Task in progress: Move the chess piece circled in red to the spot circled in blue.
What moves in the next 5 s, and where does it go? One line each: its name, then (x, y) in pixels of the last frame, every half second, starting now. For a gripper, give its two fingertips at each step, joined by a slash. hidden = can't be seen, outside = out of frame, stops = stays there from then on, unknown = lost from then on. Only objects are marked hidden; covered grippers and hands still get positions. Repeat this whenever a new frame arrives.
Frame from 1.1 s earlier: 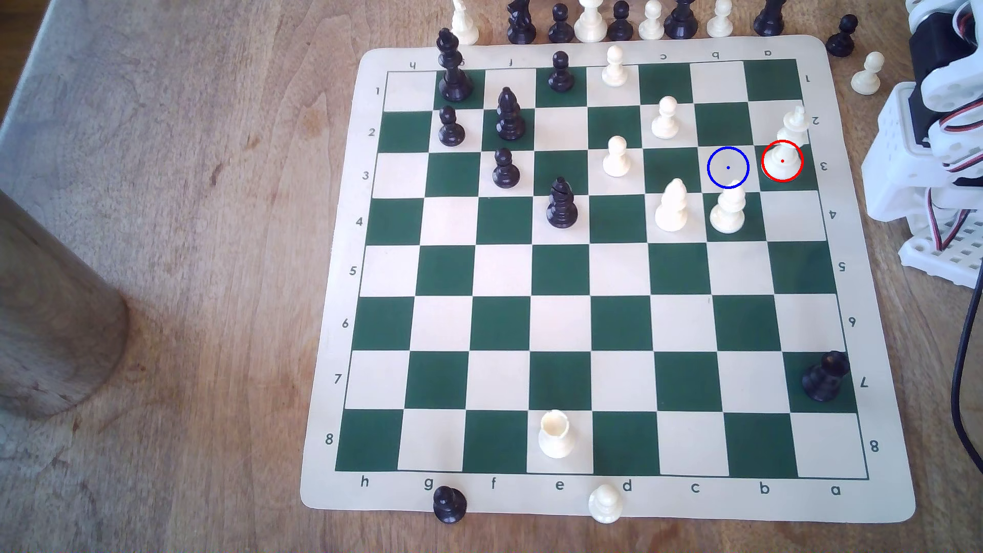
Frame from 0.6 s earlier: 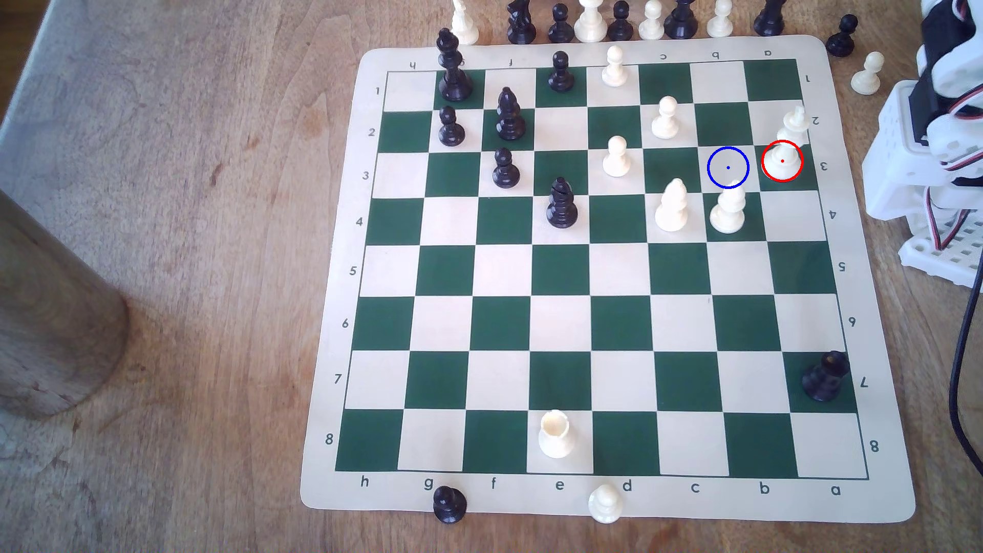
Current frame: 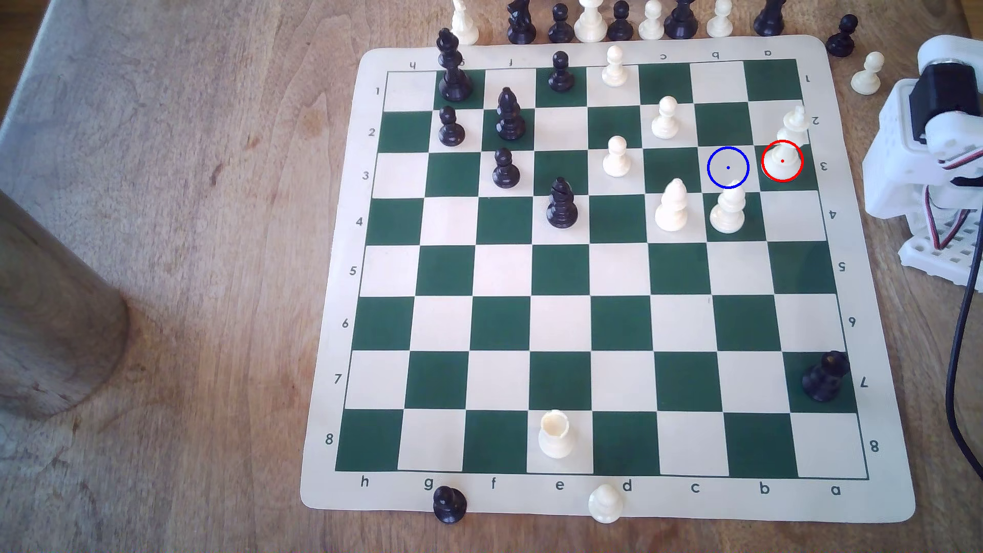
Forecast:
white chess king: (788, 143) (788, 143) (788, 143) (788, 143) (788, 143) (788, 143) (788, 143) (784, 141) (765, 132) (746, 123) (736, 141)
gripper: outside outside (832, 40)/(852, 7) (828, 105)/(851, 77) (832, 143)/(853, 115) (804, 148)/(825, 122) (787, 142)/(799, 128) (788, 141)/(796, 132) (797, 105)/(806, 96) (750, 114)/(758, 104) (730, 131)/(738, 120)

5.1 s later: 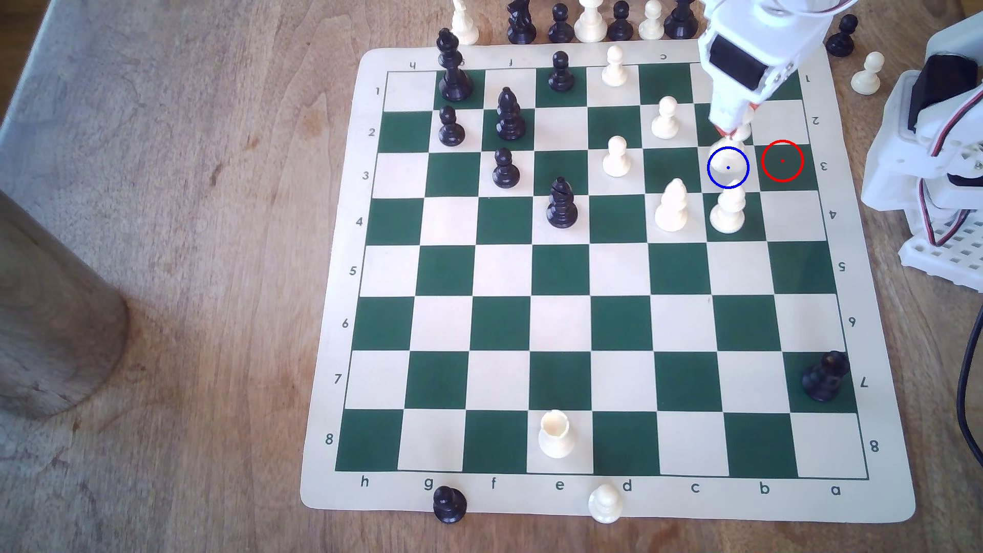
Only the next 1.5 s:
gripper: (733, 135)/(740, 125) (735, 141)/(742, 131) (731, 143)/(740, 131) (753, 144)/(782, 102)

